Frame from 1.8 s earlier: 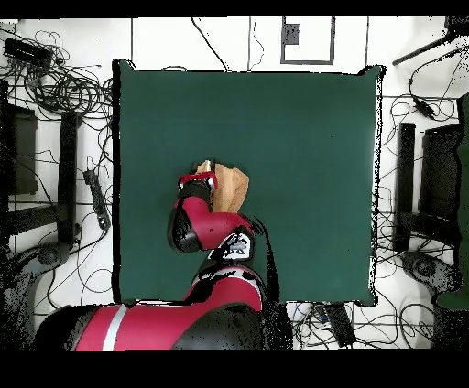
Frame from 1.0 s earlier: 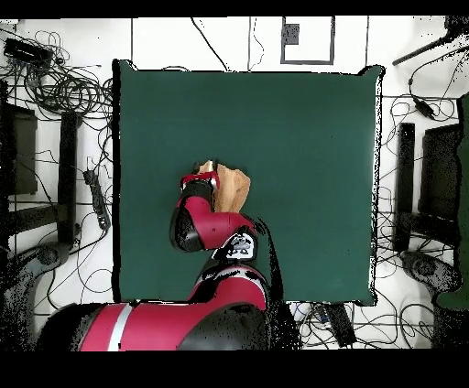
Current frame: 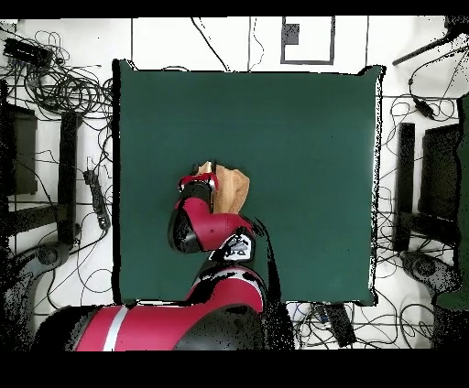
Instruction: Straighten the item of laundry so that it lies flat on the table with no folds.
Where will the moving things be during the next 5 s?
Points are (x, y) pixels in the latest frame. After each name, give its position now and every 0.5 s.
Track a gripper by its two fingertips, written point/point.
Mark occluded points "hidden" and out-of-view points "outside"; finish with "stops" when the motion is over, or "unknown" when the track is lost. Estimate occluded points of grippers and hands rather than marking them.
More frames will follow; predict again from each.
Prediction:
tan towel: (218, 203) (218, 204) (218, 204) (218, 208) (218, 217) (218, 223) stops
gripper: (200, 164)/(213, 162) (201, 166)/(214, 164) (201, 166)/(214, 164) (202, 168)/(215, 166) (202, 181)/(215, 180) (204, 185)/(217, 184) (204, 185)/(217, 183) (205, 184)/(215, 183) (208, 183)/(208, 183) (209, 182)/(209, 182) (215, 177)/(215, 177)

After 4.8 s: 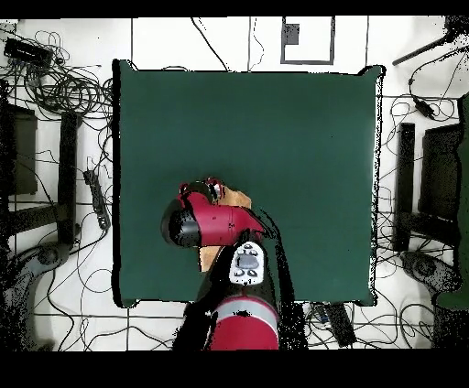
tan towel: (218, 225) (218, 223) (218, 219) (222, 217) (229, 213) (235, 205) (238, 199) (240, 195) (248, 193) (254, 193) (253, 192)
gripper: (212, 178)/(212, 178) (226, 174)/(226, 174) (242, 175)/(242, 175) (252, 185)/(252, 185) (273, 191)/(273, 191) (283, 179)/(283, 179) (287, 163)/(287, 163) (290, 155)/(290, 155) (308, 166)/(308, 166) (317, 176)/(317, 176) (312, 174)/(312, 174)

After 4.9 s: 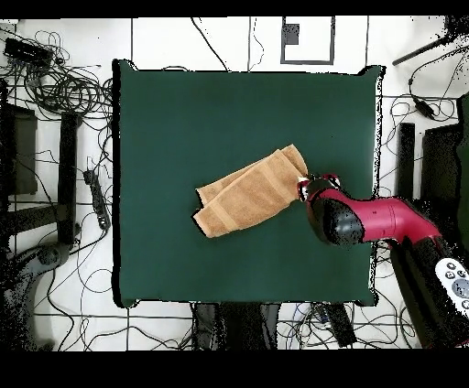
tan towel: (254, 193) (251, 191) (248, 190) (246, 187) (245, 182) (246, 176) (246, 168) (246, 160) (247, 155) stops
gripper: (314, 175)/(314, 175) (306, 170)/(306, 170) (296, 159)/(296, 159) (292, 150)/(292, 150) (290, 140)/(290, 140) (287, 132)/(287, 132) (280, 122)/(280, 122) (277, 106)/(277, 106) (272, 103)/(272, 103) stops

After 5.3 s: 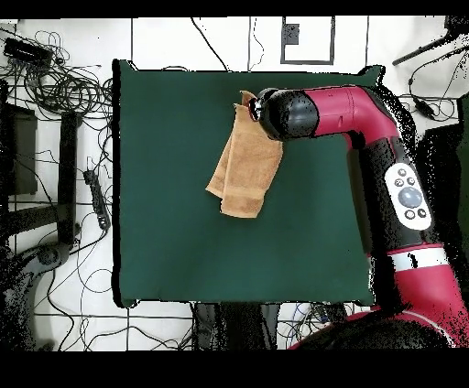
gripper: (272, 101)/(272, 101) (273, 95)/(273, 95) (278, 95)/(278, 95) (280, 96)/(280, 96) (279, 96)/(279, 96) (278, 97)/(278, 97) (276, 98)/(276, 98) (274, 98)/(274, 98) (267, 100)/(275, 97) (263, 100)/(278, 94) (256, 102)/(271, 98)

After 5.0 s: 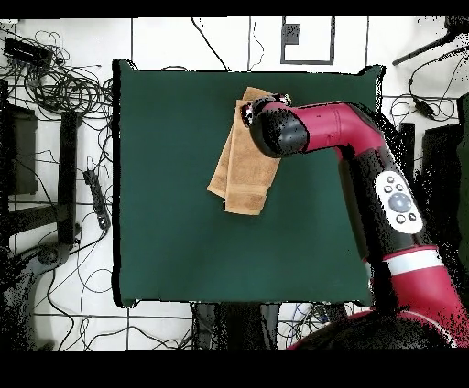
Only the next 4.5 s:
gripper: (256, 102)/(271, 98) (213, 113)/(226, 108) (188, 115)/(200, 110) (188, 115)/(201, 111) (197, 116)/(210, 113) (232, 114)/(246, 111) (240, 116)/(253, 113) (238, 111)/(252, 109) stops

